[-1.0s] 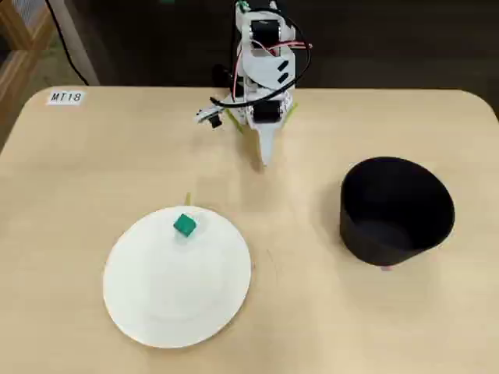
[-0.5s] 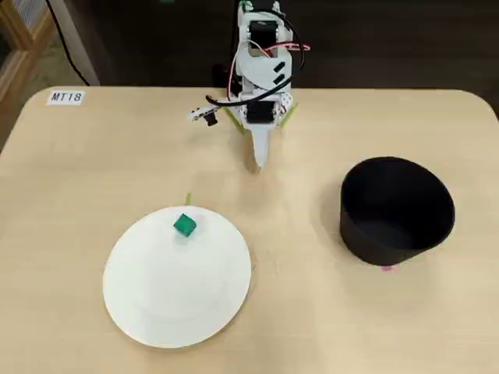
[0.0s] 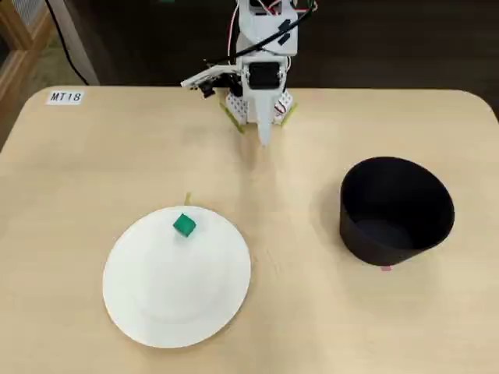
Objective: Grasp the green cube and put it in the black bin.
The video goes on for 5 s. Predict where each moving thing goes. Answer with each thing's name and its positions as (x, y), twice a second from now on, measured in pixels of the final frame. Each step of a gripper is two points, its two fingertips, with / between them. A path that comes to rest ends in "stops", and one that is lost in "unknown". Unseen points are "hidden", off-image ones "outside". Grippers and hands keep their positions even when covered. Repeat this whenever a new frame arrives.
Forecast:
green cube: (185, 225) (185, 225) (185, 225) (185, 225) (185, 225) (186, 225) (187, 224) (189, 223) (193, 221) (257, 184) (421, 144)
white robot gripper: (264, 141)/(264, 146) (217, 155)/(216, 160) (203, 188)/(200, 193) (190, 211)/(184, 221) (192, 209)/(179, 233) (194, 209)/(178, 236) (194, 212)/(179, 234) (195, 214)/(181, 231) (197, 214)/(186, 228) (257, 181)/(257, 196) (415, 143)/(436, 153)

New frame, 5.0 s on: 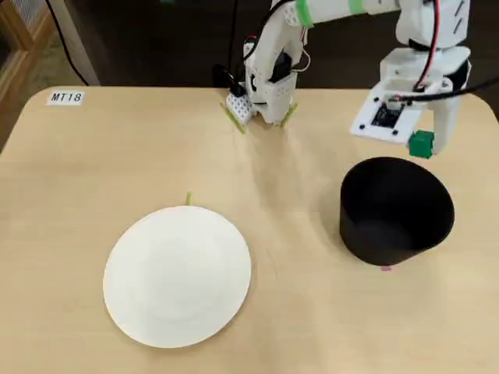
green cube: (421, 144) (423, 193) (399, 220) (381, 239) stops
white robot gripper: (415, 143)/(436, 153) (415, 191)/(438, 204) (395, 201)/(409, 211) (364, 190)/(369, 195) (319, 175)/(322, 181) (274, 161)/(276, 166) (264, 160)/(266, 166) (264, 163)/(265, 169) stops

